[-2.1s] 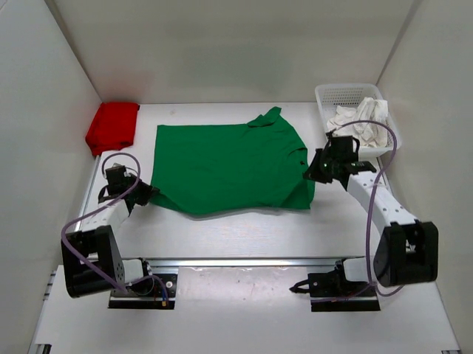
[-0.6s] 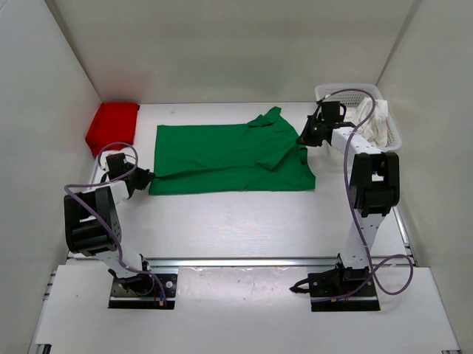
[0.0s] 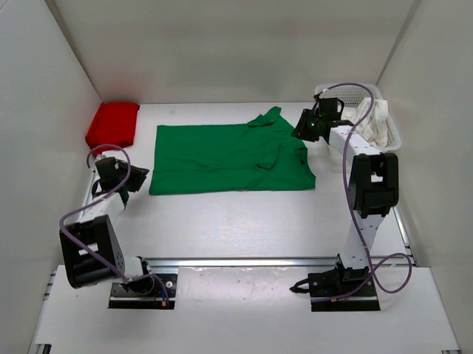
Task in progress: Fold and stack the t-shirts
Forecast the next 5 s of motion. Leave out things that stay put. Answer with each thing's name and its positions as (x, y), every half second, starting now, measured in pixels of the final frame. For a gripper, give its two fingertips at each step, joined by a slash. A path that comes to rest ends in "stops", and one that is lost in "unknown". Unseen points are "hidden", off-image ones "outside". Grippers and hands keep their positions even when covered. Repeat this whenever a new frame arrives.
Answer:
green t-shirt: (233, 156) (233, 156) (233, 156) (236, 168) (238, 175) (237, 176) (237, 176) (237, 176) (237, 176) (237, 178) (235, 183)
robot's left gripper: (144, 176)/(146, 171) (155, 196)/(157, 190) (158, 190)/(158, 190) (150, 191)/(150, 191) (146, 219)/(157, 205) (201, 179)/(205, 178) (198, 188)/(202, 187) (199, 190)/(203, 188) (202, 190)/(206, 189) (194, 208)/(196, 206) (191, 213)/(195, 211)
robot's right gripper: (293, 135)/(298, 137) (308, 181)/(314, 185) (311, 184)/(313, 185) (316, 201)/(317, 202) (317, 211)/(327, 218) (280, 188)/(289, 190) (275, 187)/(281, 190) (272, 184)/(275, 185) (260, 154)/(266, 156) (272, 204)/(274, 204) (273, 208)/(276, 209)

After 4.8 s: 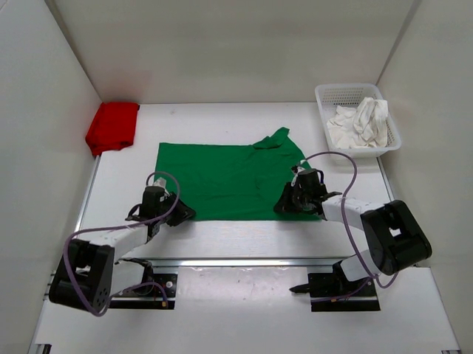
robot's left gripper: (191, 214)/(194, 212) (186, 158)/(189, 154) (156, 154)/(162, 148) (155, 147)/(161, 143) (156, 144)/(162, 140) (156, 146)/(161, 143) (161, 145)/(161, 145) (164, 147)/(164, 147) (166, 148)/(166, 148) stops
robot's right gripper: (274, 208)/(276, 209) (269, 177)/(272, 178) (267, 196)/(270, 196) (268, 193)/(270, 193) (275, 166)/(277, 167) (277, 162)/(279, 163) (277, 153)/(280, 154) (285, 131)/(294, 134) (284, 128)/(291, 131) (287, 133)/(292, 136) (285, 129)/(291, 132)

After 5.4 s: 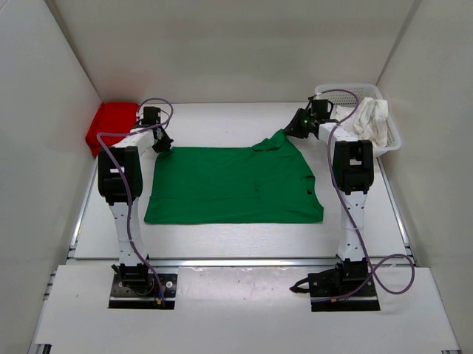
green t-shirt: (235, 184) (235, 184) (234, 187) (233, 194) stops
robot's left gripper: (168, 148)/(168, 148) (168, 151)/(168, 151) (161, 146)/(161, 146) (157, 150)/(157, 150) (148, 174)/(148, 174) (169, 168)/(170, 167) (203, 196)/(204, 196) (206, 198)/(207, 198) (216, 193)/(217, 192) (250, 210)/(253, 209) (259, 210)/(265, 209)
robot's right gripper: (284, 131)/(288, 133) (288, 136)/(289, 137) (294, 149)/(296, 150) (297, 178)/(299, 179) (304, 210)/(305, 211) (298, 209)/(300, 210) (258, 210)/(265, 208) (264, 202)/(266, 202) (265, 201)/(271, 202) (285, 198)/(287, 199) (286, 200)/(288, 201)

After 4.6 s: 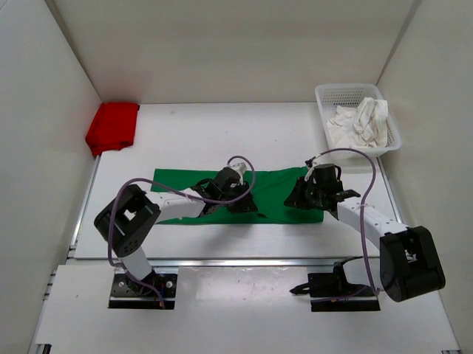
green t-shirt: (234, 196) (234, 196) (234, 196) (234, 196) (234, 196) (224, 199) (219, 187) (214, 174) (211, 164) (212, 164) (215, 159)
robot's left gripper: (253, 209)/(257, 209) (260, 210)/(264, 210) (261, 201)/(268, 202) (243, 207)/(250, 208) (261, 205)/(263, 205) (244, 206)/(255, 205) (226, 185)/(239, 184) (204, 179)/(211, 177) (200, 187)/(207, 185) (203, 189)/(210, 187) (205, 184)/(211, 182)
robot's right gripper: (284, 202)/(286, 203) (287, 201)/(289, 201) (295, 195)/(300, 197) (301, 177)/(303, 179) (302, 189)/(304, 190) (301, 183)/(302, 183) (269, 197)/(270, 198) (255, 129)/(257, 129) (277, 165)/(279, 166) (272, 149)/(273, 150) (266, 150)/(273, 152)

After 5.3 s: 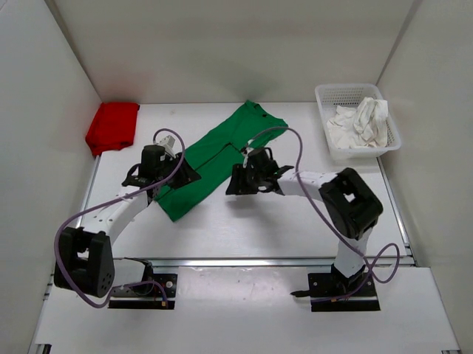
green t-shirt: (215, 159) (218, 160) (236, 168) (245, 173) (249, 176) (251, 177) (251, 178) (251, 178) (251, 178) (251, 175) (252, 166)
robot's left gripper: (194, 179)/(200, 176) (195, 177)/(200, 175) (200, 195)/(207, 193) (192, 217)/(202, 214) (208, 226)/(208, 226) (203, 230)/(213, 228) (215, 233)/(219, 233) (213, 235)/(220, 234) (217, 237)/(217, 237) (209, 230)/(209, 230) (227, 171)/(227, 171)
robot's right gripper: (227, 191)/(236, 192) (217, 181)/(218, 182) (266, 189)/(267, 190) (267, 218)/(275, 220) (264, 232)/(271, 234) (270, 244)/(276, 247) (273, 247)/(276, 248) (273, 245)/(277, 247) (275, 246)/(276, 247) (275, 241)/(276, 242) (275, 179)/(276, 179)

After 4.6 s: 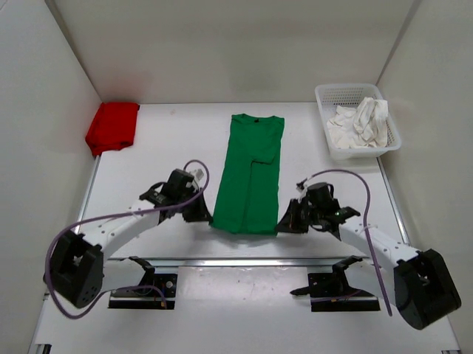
green t-shirt: (251, 175) (252, 164) (252, 159) stops
robot's left gripper: (212, 219)/(212, 219) (227, 167)/(227, 167) (230, 152)/(230, 152) (220, 158)/(222, 157) (236, 172)/(238, 172) (232, 188)/(233, 187) (231, 186)/(233, 185) (219, 193)/(222, 192) (212, 197)/(221, 191) (217, 195)/(221, 192) (219, 194)/(220, 194)
robot's right gripper: (274, 230)/(276, 230) (275, 175)/(277, 176) (281, 162)/(283, 163) (277, 155)/(281, 157) (260, 150)/(261, 150) (245, 164)/(247, 164) (255, 147)/(257, 147) (251, 167)/(252, 167) (258, 157)/(260, 158) (267, 163)/(274, 166) (276, 195)/(283, 199)

